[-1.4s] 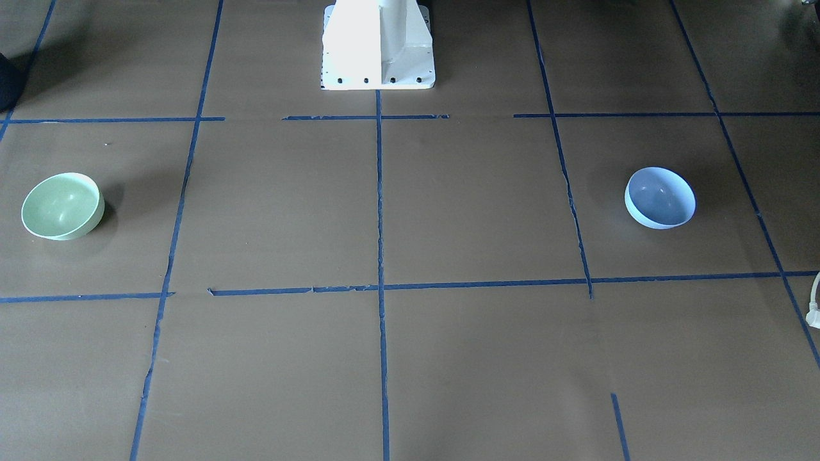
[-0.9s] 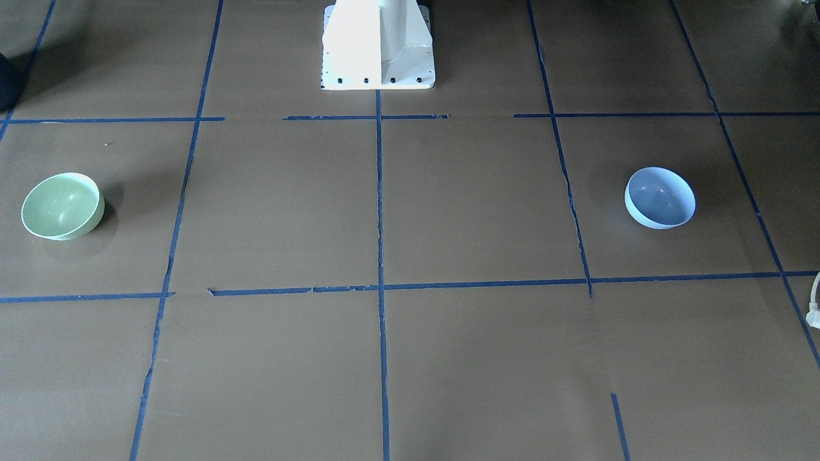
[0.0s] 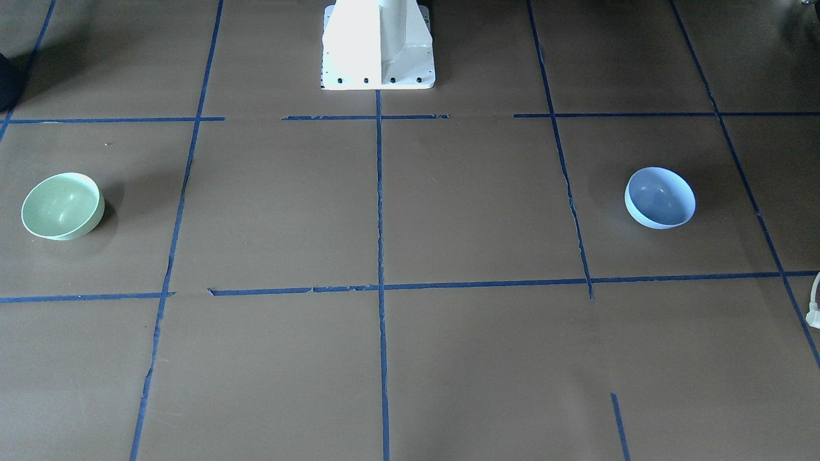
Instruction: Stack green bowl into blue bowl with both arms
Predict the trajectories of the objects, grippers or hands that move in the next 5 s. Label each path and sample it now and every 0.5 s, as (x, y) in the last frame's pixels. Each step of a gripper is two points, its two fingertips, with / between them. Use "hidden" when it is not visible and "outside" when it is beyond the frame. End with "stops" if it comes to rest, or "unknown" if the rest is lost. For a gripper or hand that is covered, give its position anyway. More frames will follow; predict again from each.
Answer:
blue bowl: (660, 199) (660, 199) (660, 199) (660, 199) (660, 199) (660, 199) (659, 199) (617, 204) (555, 212) (498, 217) (451, 214)
robot's left gripper: outside outside outside/(812, 149) (794, 155)/(754, 152) (741, 177)/(703, 178) (707, 190)/(671, 192) (693, 196)/(669, 198) (674, 192)/(673, 193) (627, 193)/(626, 193) (500, 207)/(499, 207) (424, 203)/(423, 204)

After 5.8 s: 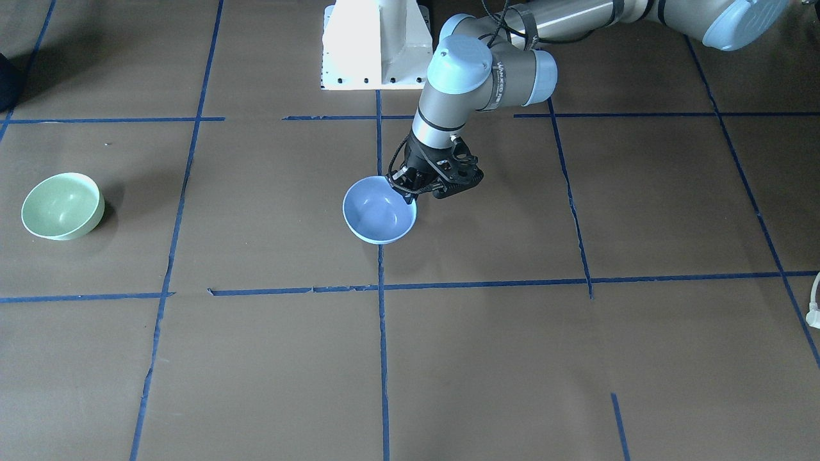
green bowl: (63, 207) (63, 207) (63, 207) (63, 207) (63, 207) (64, 208) (66, 208) (71, 209) (125, 209) (223, 203) (301, 193)
robot's left gripper: (405, 198)/(404, 198) (417, 195)/(397, 201) (468, 183)/(430, 198) (523, 143)/(481, 157) (587, 132)/(540, 142) (601, 134)/(555, 143) (611, 136)/(564, 145) (637, 136)/(589, 144) (685, 136)/(635, 140) (730, 135)/(677, 134) (748, 144)/(693, 143)
robot's right gripper: outside outside outside outside (39, 210)/outside (42, 213)/(4, 214) (32, 216)/(26, 216) (41, 213)/(39, 213) (93, 215)/(92, 215) (200, 211)/(197, 211) (307, 184)/(305, 184)

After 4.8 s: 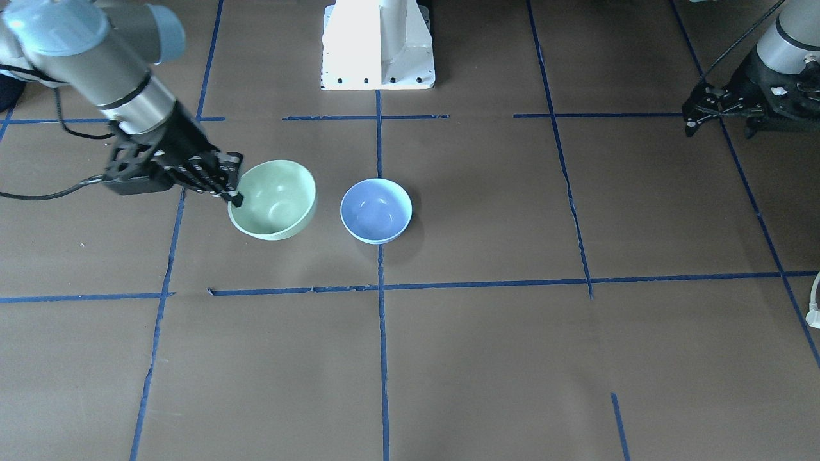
green bowl: (273, 200) (330, 186) (372, 178) (373, 183) (374, 190) (375, 197) (375, 205) stops
robot's left gripper: (746, 135)/(691, 134) (749, 153)/(694, 152) (774, 159)/(720, 162) (783, 158)/(729, 163) (784, 158)/(730, 163) (784, 159)/(730, 164) (784, 159)/(730, 164) (802, 160)/(747, 165) outside/(792, 159) outside/(814, 148) outside
robot's right gripper: (264, 196)/(262, 197) (325, 177)/(323, 177) (338, 178)/(336, 179) (338, 182)/(336, 182) (350, 185)/(348, 185) (350, 189)/(347, 189) (361, 188)/(330, 186) (306, 191)/(260, 192) (129, 203)/(73, 213) outside outside

